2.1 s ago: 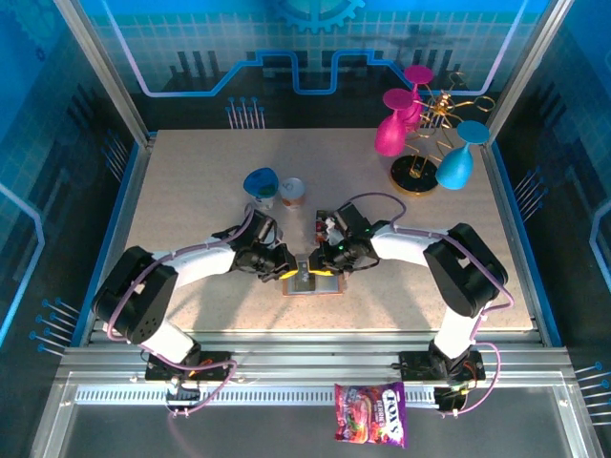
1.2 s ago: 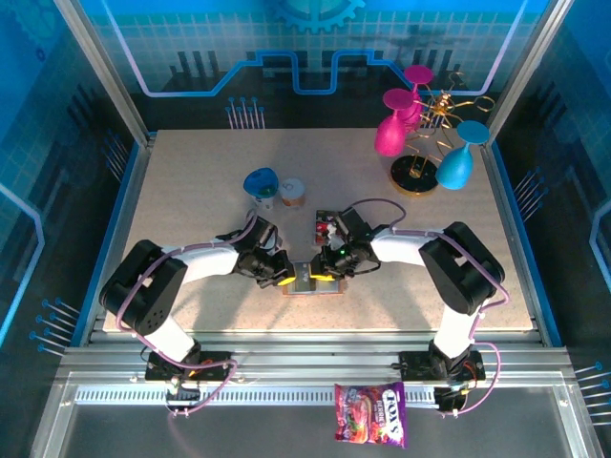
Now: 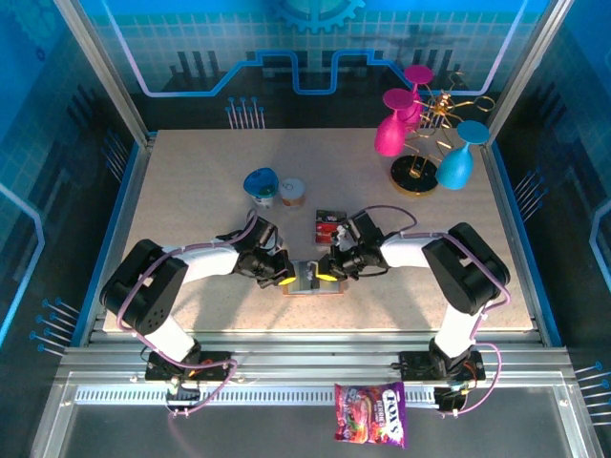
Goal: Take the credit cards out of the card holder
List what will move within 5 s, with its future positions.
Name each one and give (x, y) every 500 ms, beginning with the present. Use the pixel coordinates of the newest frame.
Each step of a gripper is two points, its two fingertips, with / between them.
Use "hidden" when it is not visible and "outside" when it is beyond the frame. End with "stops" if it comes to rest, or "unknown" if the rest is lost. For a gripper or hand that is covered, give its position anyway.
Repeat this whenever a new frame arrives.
black credit card: (309, 276) (321, 276) (325, 277) (322, 277) (321, 276) (322, 272) (328, 261) (334, 252) (333, 233) (332, 217) (332, 217)
robot's left gripper: (293, 279)/(294, 278) (293, 279)/(294, 278) (293, 279)/(294, 278) (293, 279)/(294, 278) (293, 279)/(294, 278) (292, 279)/(294, 277) (288, 270)/(290, 269) (281, 265)/(284, 264) (278, 264)/(281, 263) stops
robot's right gripper: (317, 274)/(319, 276) (329, 275)/(332, 276) (332, 275)/(335, 276) (325, 275)/(329, 277) (326, 275)/(329, 276) (325, 270)/(326, 271) (329, 261)/(330, 261) (340, 251)/(341, 251) (345, 234)/(346, 233) (339, 214)/(339, 213) (333, 208)/(333, 207)

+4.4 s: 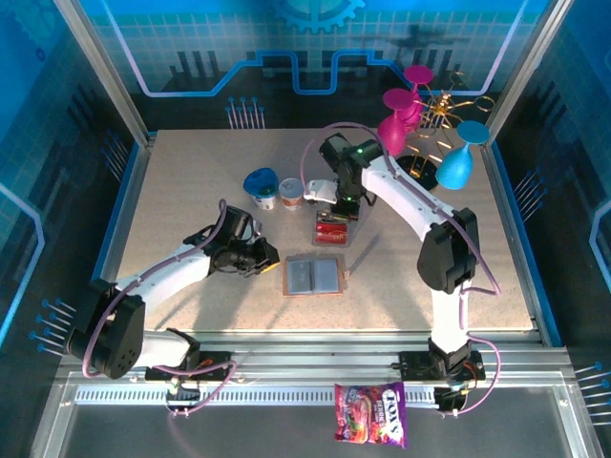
robot's left gripper: (276, 263)/(279, 261) (274, 267)/(277, 265) (273, 269)/(276, 267) (272, 267)/(275, 265) (273, 267)/(276, 265) (278, 266)/(281, 264) (281, 267)/(284, 266) (285, 273)/(288, 271) (287, 273)/(289, 271) (289, 269)/(291, 268) (287, 278)/(288, 277)
robot's right gripper: (340, 215)/(340, 214) (333, 207)/(333, 207) (335, 211)/(335, 210) (336, 216)/(336, 213) (337, 209)/(338, 205) (336, 206)/(339, 203) (331, 224)/(331, 224) (319, 253)/(320, 253) (313, 266)/(314, 266) (307, 273)/(311, 274) (304, 276)/(310, 278)

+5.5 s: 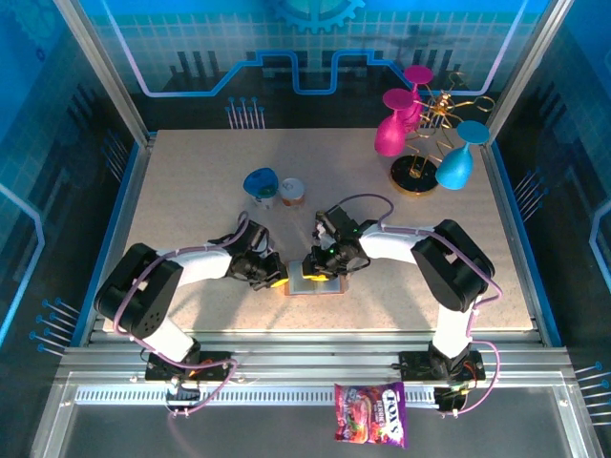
robot's left gripper: (285, 281)/(287, 279) (285, 281)/(287, 280) (285, 278)/(287, 276) (292, 272)/(298, 268) (294, 273)/(301, 269) (293, 275)/(301, 270) (297, 273)/(301, 271) (298, 273)/(303, 269) (301, 268)/(308, 263) (310, 267)/(319, 261) (313, 273)/(326, 266)
robot's right gripper: (305, 276)/(312, 278) (305, 276)/(313, 278) (306, 276)/(313, 278) (307, 276)/(314, 279) (308, 276)/(314, 278) (308, 276)/(314, 279) (308, 276)/(314, 278) (309, 274)/(315, 277) (316, 267)/(323, 270) (325, 261)/(332, 264) (335, 254)/(341, 257)

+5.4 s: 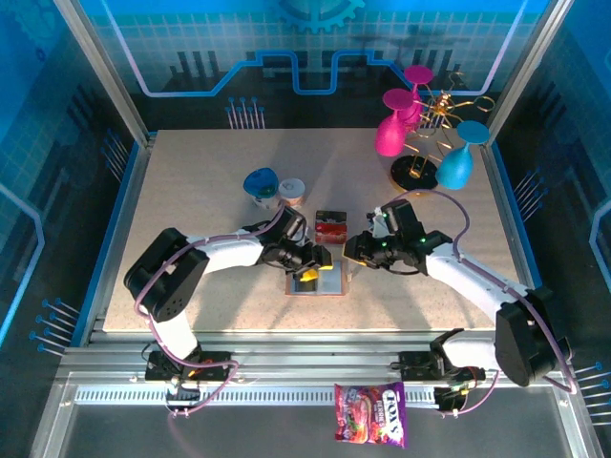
robot's left gripper: (318, 275)/(331, 268) (321, 274)/(335, 266) (319, 272)/(333, 264) (302, 272)/(315, 263) (293, 276)/(303, 269) (296, 276)/(300, 273) (294, 280)/(297, 277) (293, 279)/(297, 277) (293, 279)/(297, 277) (293, 278)/(296, 276) (296, 273)/(298, 271)
robot's right gripper: (344, 253)/(351, 257) (344, 253)/(351, 257) (342, 256)/(349, 259) (329, 264)/(337, 267) (312, 267)/(318, 270) (307, 271)/(314, 273) (307, 273)/(314, 276) (308, 274)/(316, 277) (309, 274)/(317, 277) stops

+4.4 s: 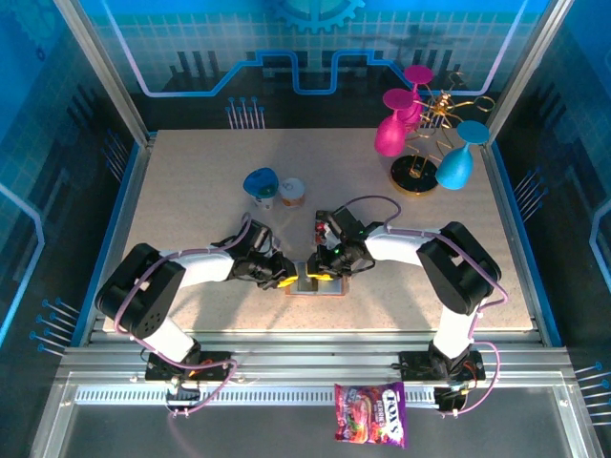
black credit card: (307, 277) (307, 277) (307, 277) (307, 277) (307, 277) (308, 276) (312, 276) (319, 276) stops
robot's right gripper: (309, 274)/(317, 276) (311, 270)/(319, 272) (316, 276)/(323, 278) (315, 276)/(322, 278) (314, 276)/(320, 278) (316, 277)/(319, 278) (320, 275)/(322, 276) (330, 275)/(331, 275) (334, 277)/(336, 277) (331, 275)/(334, 276) (329, 274)/(332, 275)

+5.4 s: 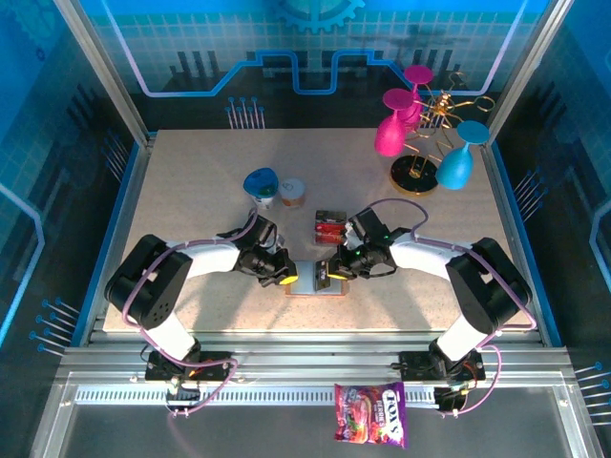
black credit card: (323, 275) (323, 268) (325, 254) (330, 238) (339, 229) (344, 227) (345, 227) (345, 227) (343, 223) (338, 217) (332, 212)
robot's left gripper: (295, 278)/(296, 277) (295, 268)/(297, 267) (291, 260)/(294, 258) (286, 259)/(288, 258) (281, 264)/(284, 262) (285, 271)/(287, 269) (300, 279)/(302, 278) (302, 281)/(305, 279) (306, 279)/(309, 278) (304, 282)/(306, 280) (302, 283)/(304, 281)
robot's right gripper: (329, 273)/(330, 274) (329, 269)/(330, 270) (331, 254)/(332, 254) (337, 235)/(337, 235) (349, 226)/(349, 225) (349, 226)/(349, 226) (350, 227)/(350, 226) (351, 227)/(351, 226) (349, 225)/(350, 224) (341, 212)/(341, 211) (335, 206)/(335, 206)

